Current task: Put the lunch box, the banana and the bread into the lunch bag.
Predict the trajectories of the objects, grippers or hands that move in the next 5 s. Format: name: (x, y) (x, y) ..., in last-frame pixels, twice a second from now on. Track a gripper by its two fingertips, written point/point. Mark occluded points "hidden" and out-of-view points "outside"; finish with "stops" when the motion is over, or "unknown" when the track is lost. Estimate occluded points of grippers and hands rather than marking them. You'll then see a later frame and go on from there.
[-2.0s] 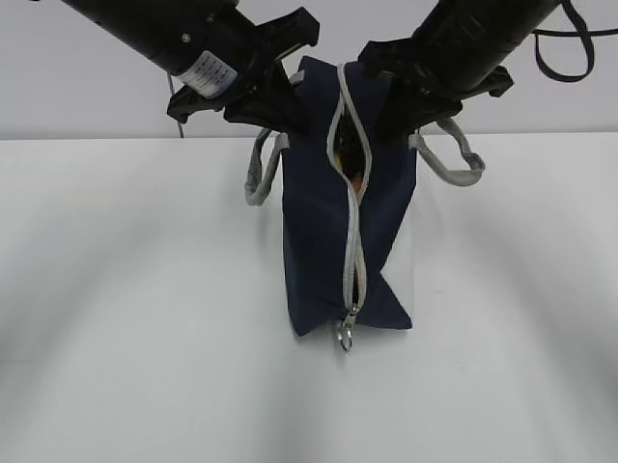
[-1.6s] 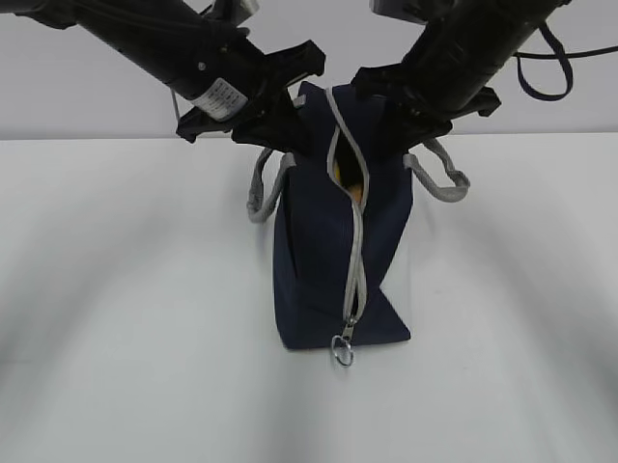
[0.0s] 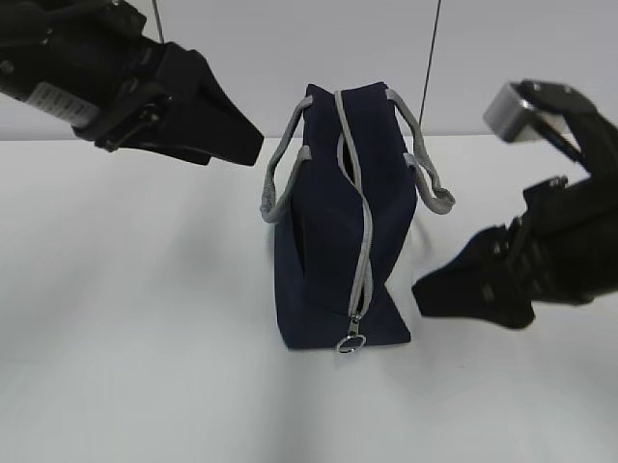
robot's left gripper: (222, 154)/(259, 153) (207, 146)/(240, 151) (208, 140)/(241, 145) (208, 131)/(241, 138) (208, 140)/(240, 148) (206, 143)/(238, 152) (206, 147)/(237, 156) (205, 149)/(236, 158) (205, 151)/(235, 161) (203, 153)/(233, 164) (202, 153)/(232, 165)
robot's right gripper: (422, 297)/(452, 275) (433, 407)/(441, 368) (403, 382)/(417, 357) (378, 413)/(394, 371) (359, 414)/(372, 372) (345, 398)/(358, 359) (335, 394)/(347, 354) (332, 393)/(342, 351) (325, 391)/(335, 350) (341, 393)/(353, 356) (342, 398)/(357, 364)

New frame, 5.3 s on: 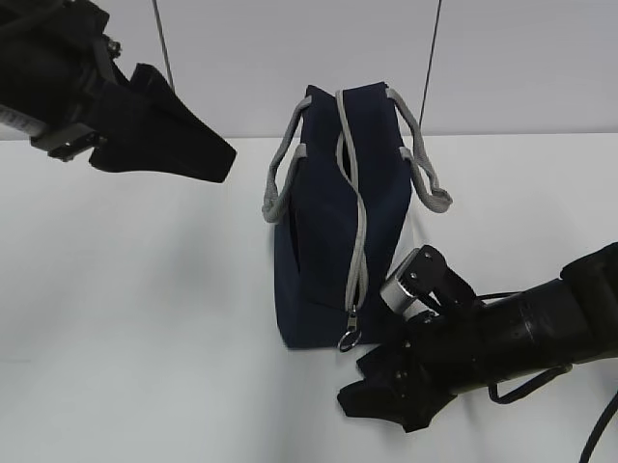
robot's left gripper: (200, 154)/(230, 166) (199, 155)/(229, 168) (197, 160)/(227, 173) (196, 161)/(226, 175) stops
robot's right gripper: (343, 410)/(358, 376) (341, 405)/(354, 370) (342, 390)/(357, 356) (340, 381)/(356, 348) (346, 401)/(361, 368) (344, 404)/(358, 370) (341, 388)/(355, 353) (342, 369)/(358, 335) (341, 359)/(358, 326) (335, 367)/(350, 333) (334, 351)/(346, 326)

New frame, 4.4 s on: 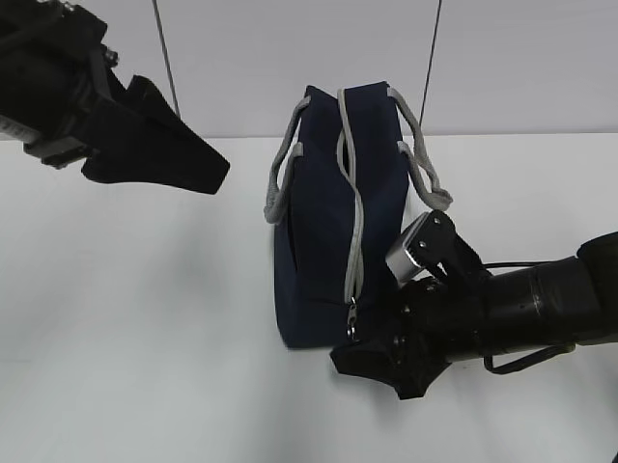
navy lunch bag: (341, 216) (341, 216) (341, 216) (342, 217) (342, 217) (342, 218) (343, 218) (342, 213) (341, 208) (340, 203) (339, 197)
robot's right gripper: (335, 367)/(351, 333) (334, 355)/(346, 329) (347, 345)/(354, 330) (352, 342)/(354, 338) (360, 345)/(360, 345) (375, 350)/(375, 350) (388, 364)/(388, 364) (377, 335)/(377, 335) (363, 266)/(363, 266) (357, 223)/(357, 223) (356, 170)/(356, 170)

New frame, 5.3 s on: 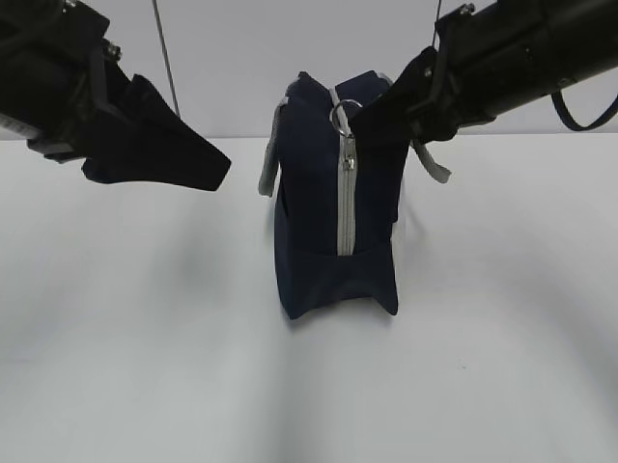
navy lunch bag: (339, 194) (340, 194) (339, 195) (339, 195) (339, 196) (341, 197) (345, 201) (346, 206) (345, 216) (343, 223) (340, 229)
robot's left gripper: (198, 155)/(224, 175) (236, 134)/(265, 144) (278, 171)/(306, 179) (293, 194)/(319, 204) (291, 193)/(318, 203) (313, 206)/(314, 206) (318, 212)/(319, 212) (318, 221)/(318, 221) (317, 235)/(317, 235) (312, 248)/(312, 248) (307, 260)/(307, 260)
robot's right gripper: (354, 134)/(354, 134) (356, 120)/(356, 120) (354, 130)/(354, 130) (352, 140)/(352, 140) (352, 142)/(352, 142) (352, 143)/(352, 143) (354, 114)/(354, 114) (355, 88)/(355, 88) (348, 71)/(348, 71) (346, 126)/(346, 126) (339, 124)/(339, 124)

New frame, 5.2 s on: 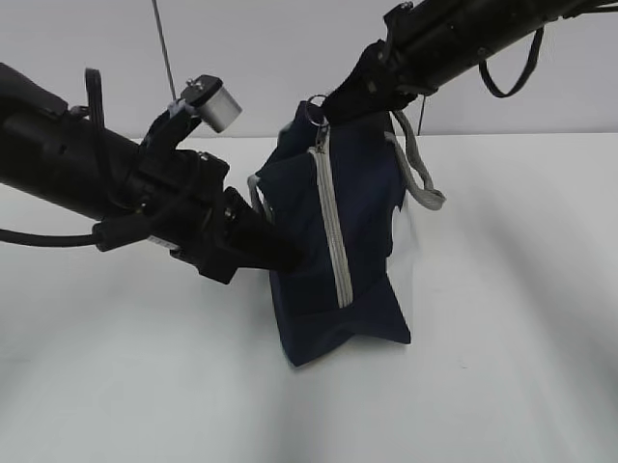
robot's left gripper: (304, 265)/(304, 265) (303, 270)/(303, 270) (299, 264)/(302, 266) (240, 205)/(266, 179) (252, 193)/(271, 148) (272, 226)/(296, 185) (320, 228)/(323, 224) (321, 225)/(322, 224) (318, 230)/(319, 230) (317, 240)/(317, 239) (315, 244)/(315, 244)
robot's right gripper: (332, 114)/(332, 114) (331, 105)/(331, 105) (328, 103)/(328, 103) (327, 117)/(327, 117) (327, 119)/(327, 119) (327, 122)/(327, 122) (327, 122)/(327, 122) (319, 139)/(319, 139) (311, 130)/(311, 130) (313, 107)/(313, 107) (308, 102)/(308, 102)

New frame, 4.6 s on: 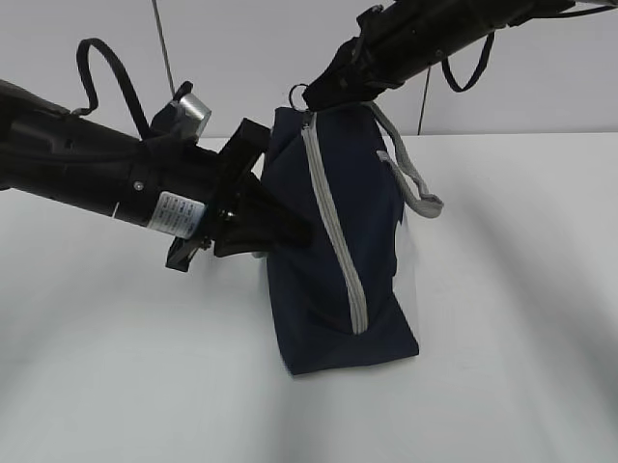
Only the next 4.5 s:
navy lunch bag: (338, 237) (338, 240) (339, 243) (339, 253) (329, 254) (324, 254) (328, 255) stops
robot's left gripper: (317, 243)/(317, 242) (314, 249)/(314, 249) (315, 268)/(315, 268) (315, 280)/(315, 280) (265, 228)/(289, 180) (238, 155)/(256, 109) (247, 148)/(268, 113) (239, 139)/(263, 111) (259, 162)/(280, 131) (290, 149)/(312, 116)
robot's right gripper: (314, 100)/(314, 100) (307, 102)/(307, 102) (335, 67)/(335, 67) (333, 99)/(333, 99) (327, 108)/(327, 108) (324, 107)/(324, 107) (325, 107)/(325, 107) (327, 111)/(327, 111) (332, 115)/(332, 115) (336, 107)/(336, 107)

